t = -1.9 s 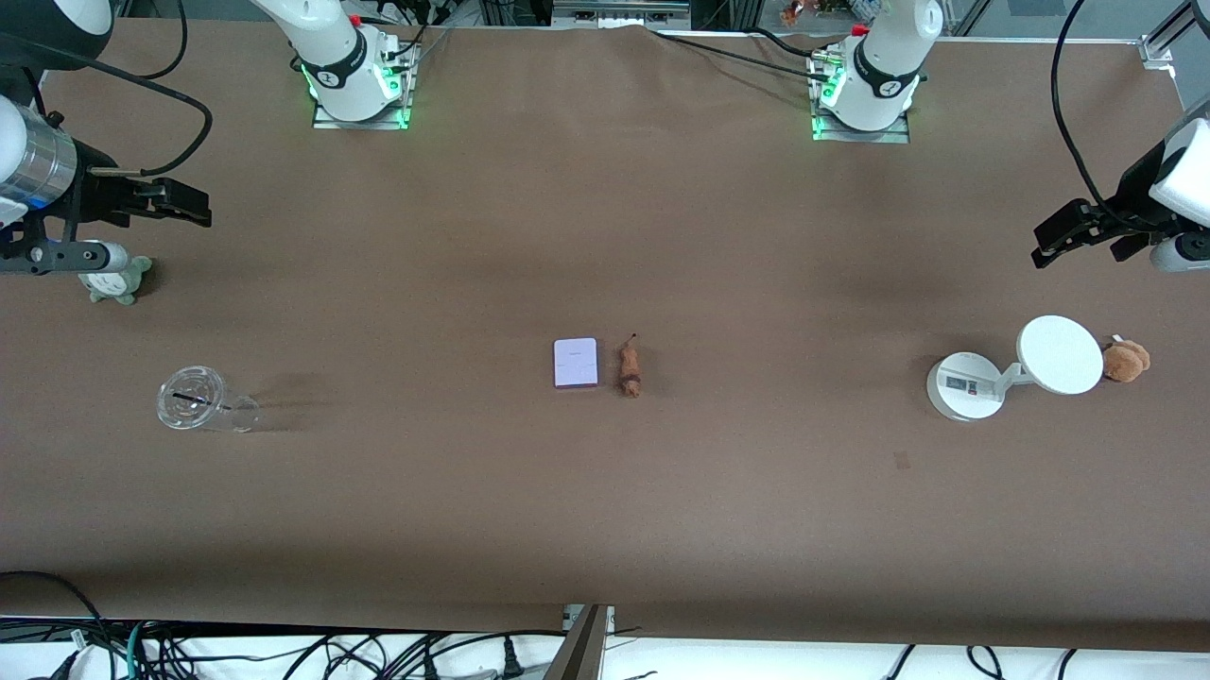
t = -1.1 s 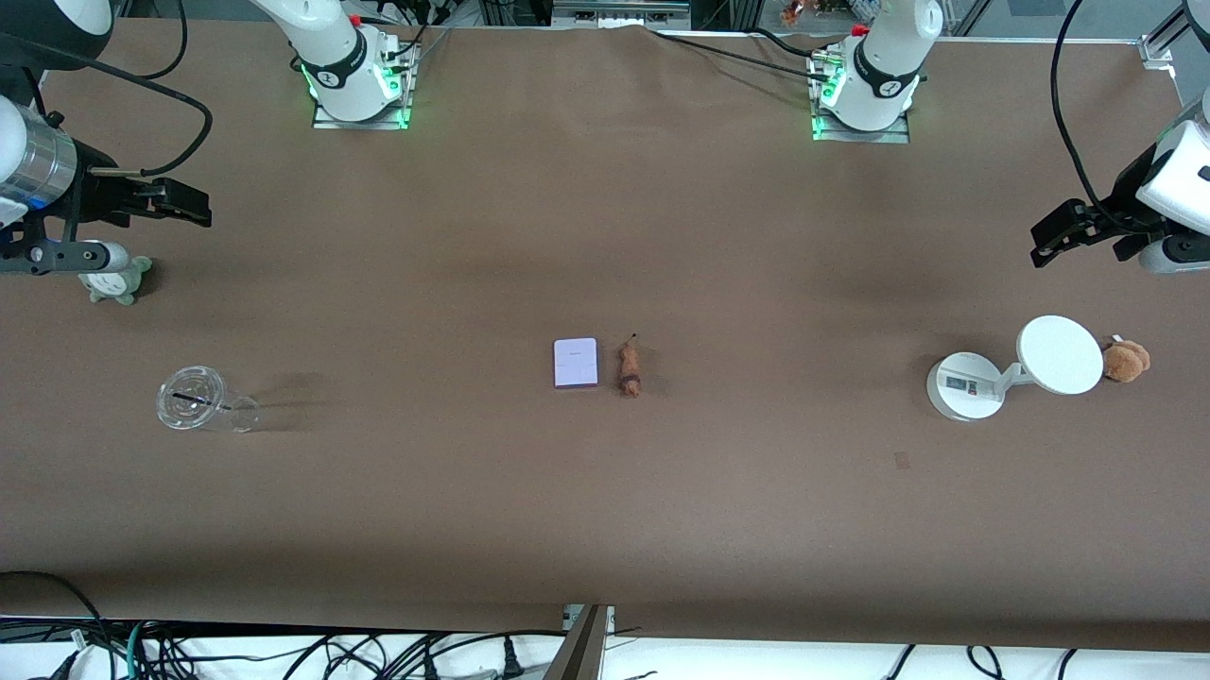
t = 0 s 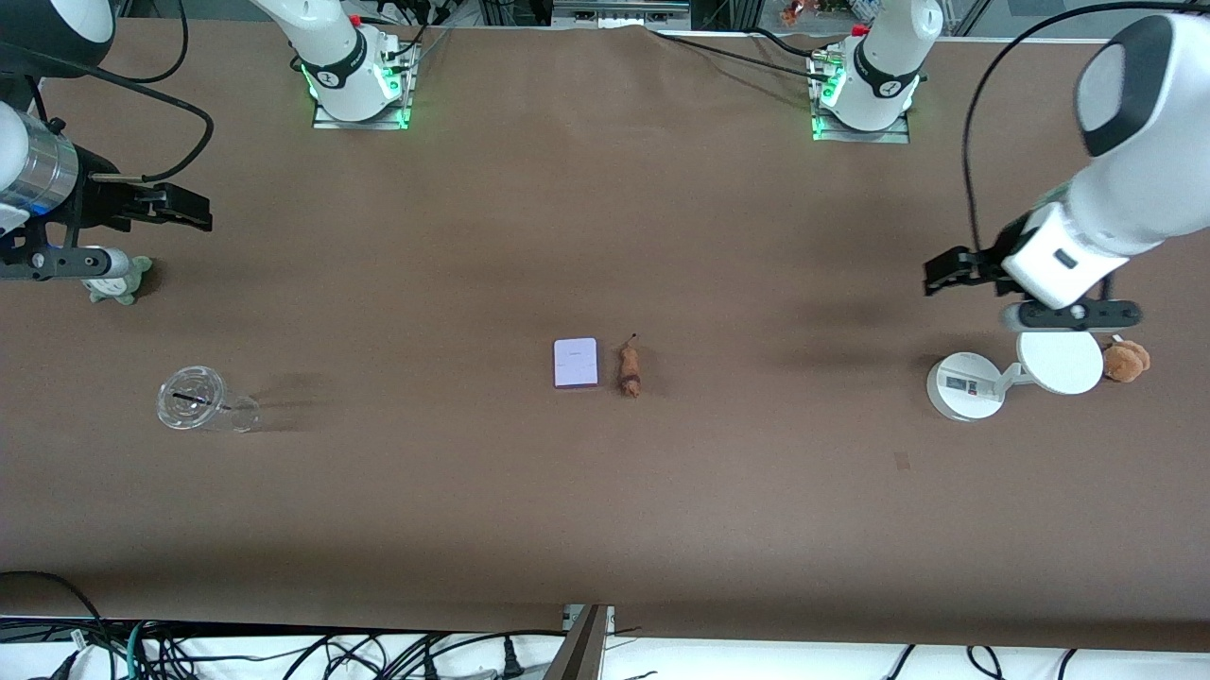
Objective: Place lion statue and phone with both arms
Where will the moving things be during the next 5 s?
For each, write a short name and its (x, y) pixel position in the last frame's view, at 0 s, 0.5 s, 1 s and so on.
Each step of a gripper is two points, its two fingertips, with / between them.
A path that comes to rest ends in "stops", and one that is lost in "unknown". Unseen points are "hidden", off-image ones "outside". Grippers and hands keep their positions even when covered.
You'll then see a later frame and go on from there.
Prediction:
brown lion statue: (630, 366) (630, 366) (630, 366) hidden hidden hidden hidden hidden hidden hidden (878, 391)
robot's left gripper: (924, 290)/(990, 289) (750, 306)/(812, 295) (673, 352)/(727, 335) (609, 354)/(658, 339) (605, 362)/(653, 347) (597, 366)/(645, 354) (611, 368)/(635, 363) (634, 388)/(652, 385) (698, 400)/(717, 396) (800, 395)/(820, 395) (867, 384)/(885, 386)
robot's right gripper: (133, 225)/(207, 225) (141, 235)/(214, 234) (183, 289)/(251, 287) (307, 359)/(364, 355) (360, 380)/(414, 373) (383, 383)/(436, 379) (414, 382)/(467, 380) (454, 382)/(505, 382) (508, 370)/(558, 369) (548, 362)/(596, 358) (547, 367)/(596, 363)

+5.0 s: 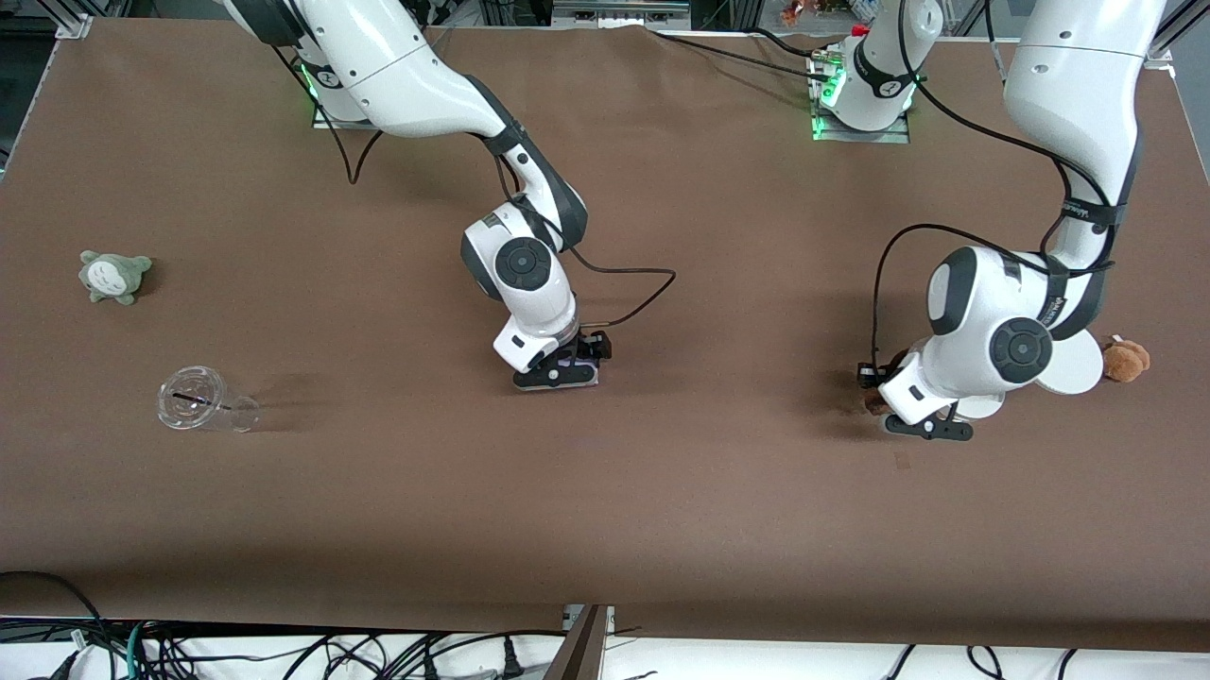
lavender phone: (575, 363) (575, 363) (566, 370) (525, 390) (424, 423) (371, 423) (328, 423) (311, 421) stops
robot's left gripper: (864, 383)/(883, 386) (879, 386)/(897, 389) (873, 385)/(891, 388) (867, 384)/(884, 387) (865, 384)/(886, 388) (851, 380)/(899, 389) (869, 363)/(923, 375) (934, 283)/(1005, 297) (974, 249)/(1051, 261) (992, 225)/(1072, 231) (1032, 212)/(1111, 210)
robot's right gripper: (547, 367)/(596, 363) (552, 368)/(600, 363) (555, 371)/(599, 366) (504, 401)/(546, 398) (392, 431)/(437, 427) (317, 432)/(360, 430) (306, 427)/(348, 426) (289, 425)/(332, 425) (287, 424)/(331, 424) (261, 436)/(316, 435) (200, 393)/(264, 391)

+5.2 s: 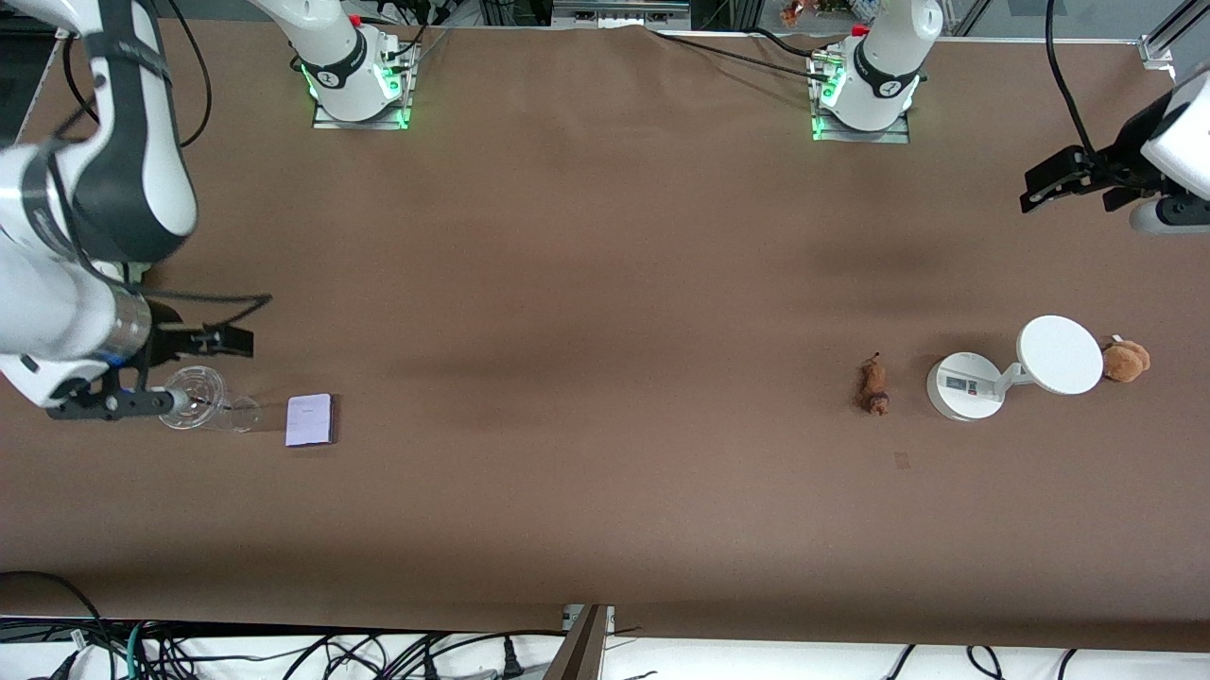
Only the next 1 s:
robot's right gripper: (182, 354)/(248, 351) (143, 259)/(214, 256) (127, 230)/(201, 226)

